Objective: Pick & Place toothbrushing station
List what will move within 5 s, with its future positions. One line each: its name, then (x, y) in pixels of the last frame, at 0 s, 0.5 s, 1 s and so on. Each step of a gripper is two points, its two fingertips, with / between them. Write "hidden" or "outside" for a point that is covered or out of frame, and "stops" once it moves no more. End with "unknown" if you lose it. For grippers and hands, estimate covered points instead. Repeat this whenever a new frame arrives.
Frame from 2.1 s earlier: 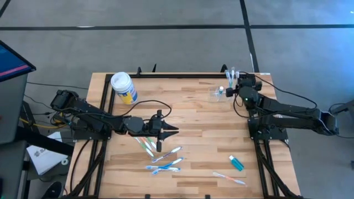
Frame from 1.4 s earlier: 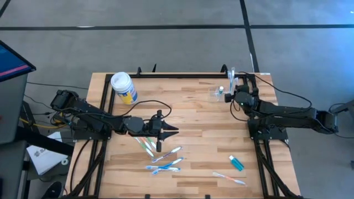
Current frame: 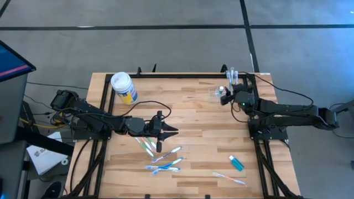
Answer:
green and white toothbrush: (144, 146) (144, 146) (144, 146) (144, 146) (144, 146) (144, 146) (144, 146) (144, 146) (146, 143) (149, 140) (153, 136)
green and white toothbrush: (149, 139) (149, 139) (149, 139) (149, 139) (149, 139) (149, 139) (149, 139) (149, 139) (150, 137) (153, 133) (153, 132)
robot's left gripper: (178, 130)/(178, 132) (174, 139)/(174, 141) (160, 138)/(160, 140) (142, 132)/(142, 134) (132, 132)/(133, 133) (131, 132)/(132, 136) (133, 132)/(134, 137) (130, 135)/(131, 141) (130, 138)/(130, 140) (132, 142)/(132, 142) (140, 142)/(140, 143)
robot's right gripper: (225, 87)/(230, 85) (213, 102)/(217, 98) (211, 109)/(214, 105) (211, 109)/(214, 105) (211, 109)/(214, 105) (211, 109)/(214, 105) (211, 109)/(214, 105) (211, 109)/(214, 105) (211, 109)/(214, 105) (212, 109)/(214, 105) (207, 114)/(208, 110)

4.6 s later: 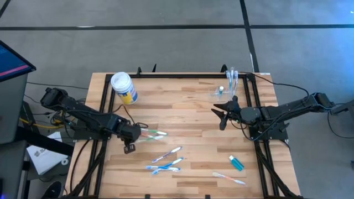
green and white toothbrush: (149, 139) (154, 136) (160, 132) (165, 130) (171, 132) (175, 133) (176, 134) (176, 135) (176, 137) (177, 139) (178, 140)
robot's left gripper: (134, 142)/(134, 142) (140, 143)/(140, 143) (145, 148)/(145, 148) (152, 141)/(152, 141) (161, 145)/(161, 145) (163, 145)/(163, 145) (164, 146)/(164, 146) (164, 146)/(164, 146) (165, 146)/(165, 146) (166, 145)/(166, 146) (169, 145)/(168, 146)
robot's right gripper: (212, 109)/(214, 105) (205, 115)/(206, 111) (192, 126)/(193, 121) (185, 131)/(185, 126) (180, 137)/(180, 133) (177, 143)/(176, 139) (176, 142)/(175, 136) (176, 137)/(175, 132) (175, 135)/(175, 133) (176, 136)/(176, 136) (177, 139)/(177, 139)

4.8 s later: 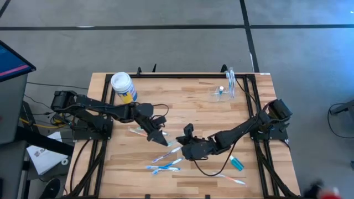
green and white toothbrush: (177, 140) (179, 139) (183, 136) (194, 122) (200, 108) (205, 97) (210, 87) (213, 83) (215, 84) (216, 85) (215, 87)
robot's left gripper: (168, 145)/(168, 145) (169, 144)/(168, 146) (168, 145)/(167, 147) (171, 143)/(169, 146) (172, 140)/(171, 143) (171, 138)/(171, 141) stops
robot's right gripper: (177, 138)/(177, 138) (180, 137)/(180, 137) (183, 133)/(183, 133) (191, 120)/(191, 120) (197, 104)/(197, 103) (201, 92)/(201, 92) (208, 83)/(208, 83) (211, 79)/(212, 79) (214, 81)/(214, 81) (215, 83)/(215, 82) (213, 84)/(215, 83)

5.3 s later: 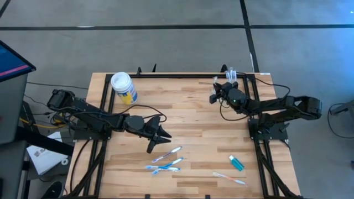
orange and white toothbrush: (144, 135) (144, 135) (144, 135) (144, 135) (144, 135) (144, 135) (144, 135) (144, 135) (144, 135) (145, 134) (151, 134)
robot's left gripper: (172, 137)/(171, 141) (172, 137)/(171, 141) (172, 137)/(171, 141) (164, 139)/(164, 143) (150, 136)/(150, 139) (133, 131)/(134, 134) (133, 127)/(134, 131) (130, 126)/(131, 132) (130, 129)/(130, 134) (129, 134)/(129, 134) (135, 139)/(135, 139)
robot's right gripper: (213, 84)/(215, 83) (214, 83)/(217, 81) (215, 84)/(220, 81) (209, 97)/(213, 92) (207, 104)/(210, 100) (206, 105)/(208, 101) stops

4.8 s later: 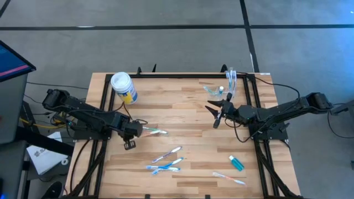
orange and white toothbrush: (147, 134) (158, 134) (167, 130) (170, 124) (171, 124) (171, 124) (171, 124) (171, 126) (173, 126) (177, 122) (181, 119)
robot's left gripper: (131, 137)/(131, 137) (142, 141)/(142, 141) (155, 140)/(155, 140) (158, 135)/(158, 135) (159, 135)/(159, 135) (159, 136)/(159, 136) (159, 136)/(159, 136) (160, 137)/(160, 137) (160, 136)/(161, 137) (160, 134)/(161, 136) (160, 130)/(161, 132)
robot's right gripper: (205, 106)/(207, 101) (205, 107)/(207, 103) (204, 113)/(205, 108) (193, 118)/(194, 113) (181, 125)/(182, 121) (172, 128)/(171, 125) (169, 129)/(169, 126) (170, 126)/(170, 126) (170, 127)/(170, 127) (172, 127)/(172, 127) (179, 116)/(179, 116)

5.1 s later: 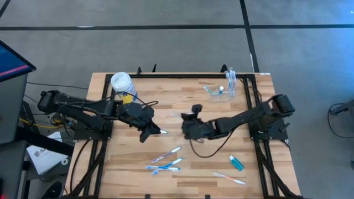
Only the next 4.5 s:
orange and white toothbrush: (182, 118) (192, 107) (201, 96) (209, 88) (212, 85) (213, 84) (214, 86) (213, 87) (213, 87) (216, 86)
robot's right gripper: (182, 114)/(182, 114) (193, 103)/(193, 103) (200, 93)/(200, 93) (209, 86)/(209, 86) (211, 82)/(211, 82) (210, 81)/(211, 81) (212, 85)/(213, 84) (210, 86)/(213, 84) (211, 86)/(215, 84) (211, 88)/(216, 84)

